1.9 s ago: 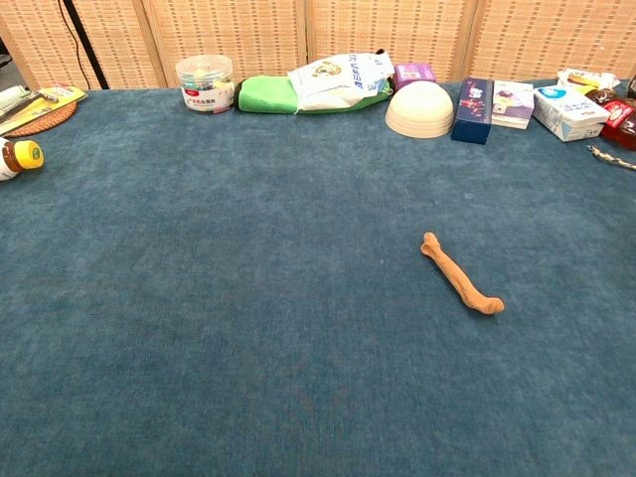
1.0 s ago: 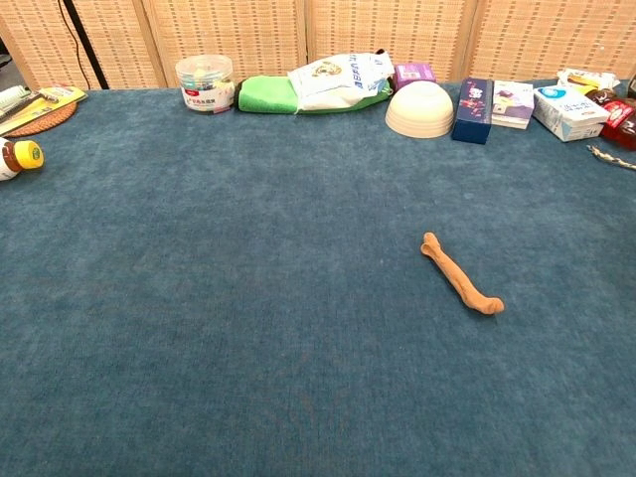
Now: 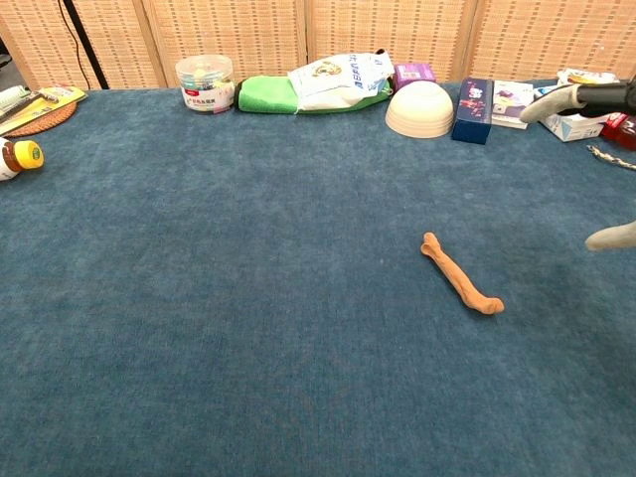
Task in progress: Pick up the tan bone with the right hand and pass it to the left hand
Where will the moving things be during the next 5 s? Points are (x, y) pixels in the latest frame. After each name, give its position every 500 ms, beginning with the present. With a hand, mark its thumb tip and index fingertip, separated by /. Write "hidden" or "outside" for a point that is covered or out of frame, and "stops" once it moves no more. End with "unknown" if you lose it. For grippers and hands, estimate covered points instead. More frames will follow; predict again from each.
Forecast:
tan bone: (460, 277) (460, 277) (460, 277) (460, 277) (460, 277) (468, 267) (515, 249) (543, 241) stops
right robot hand: (588, 243)/(523, 117) (516, 267)/(459, 147) (473, 284)/(417, 174) (446, 294)/(393, 189) (453, 306)/(399, 203) (484, 286)/(434, 190) (526, 258)/(478, 161) (542, 252)/(495, 169) (562, 243)/(517, 183) (572, 221)/(538, 182) (567, 228)/(540, 196)

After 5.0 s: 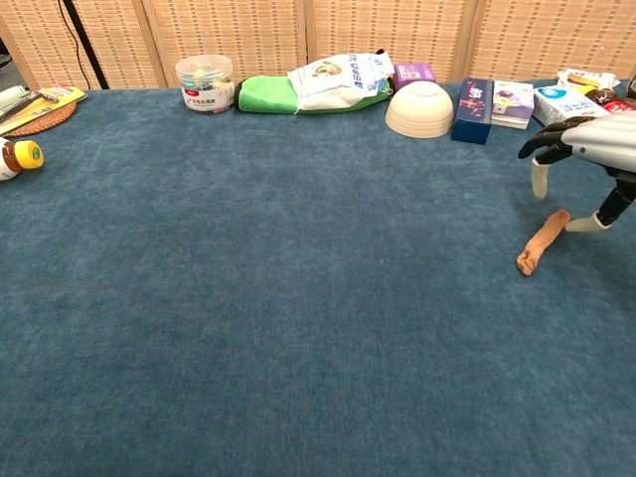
tan bone: (543, 241) (543, 241) (543, 242) (544, 243) (547, 246) (545, 246) (522, 216) (491, 176) (456, 157) (429, 155) (413, 160)
right robot hand: (567, 228)/(540, 196) (565, 229)/(541, 203) (563, 232)/(539, 208) (562, 235)/(543, 217) (563, 239)/(554, 225) (565, 238)/(560, 225) (548, 214)/(550, 201) (521, 187)/(531, 175) (490, 179)/(505, 168) (464, 182)/(483, 171) (449, 186)/(468, 175)
left robot hand: outside outside outside outside outside outside outside (100, 158)/(172, 84) (164, 161)/(228, 95) (252, 169)/(309, 111) (305, 176)/(364, 120)

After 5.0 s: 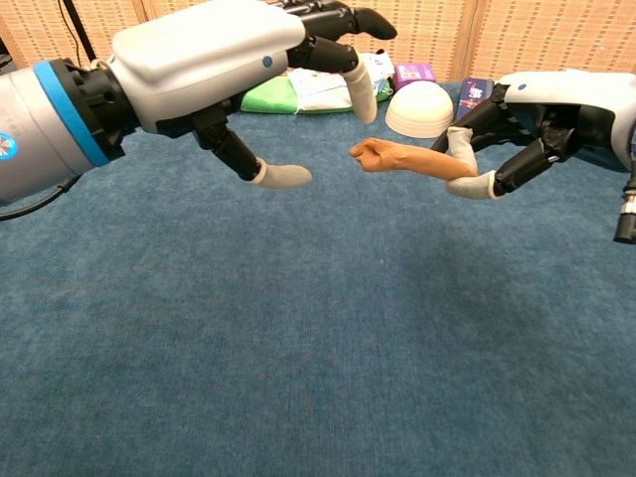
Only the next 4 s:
tan bone: (411, 160) (398, 164) (396, 166) (399, 164) (404, 162) (406, 162) (400, 158) (372, 122) (310, 65)
right robot hand: (448, 186)/(467, 175) (436, 190)/(456, 178) (432, 195)/(454, 182) (434, 197)/(457, 184) (437, 202)/(462, 189) (439, 203)/(467, 190) (449, 200)/(477, 188) (470, 200)/(498, 190) (490, 198)/(521, 188)
left robot hand: (308, 176)/(368, 120) (342, 183)/(387, 139) (358, 187)/(394, 149) (370, 180)/(391, 148) (378, 173)/(392, 146) (379, 171)/(392, 147) (369, 164)/(380, 142) (319, 118)/(322, 95) (252, 67)/(241, 44)

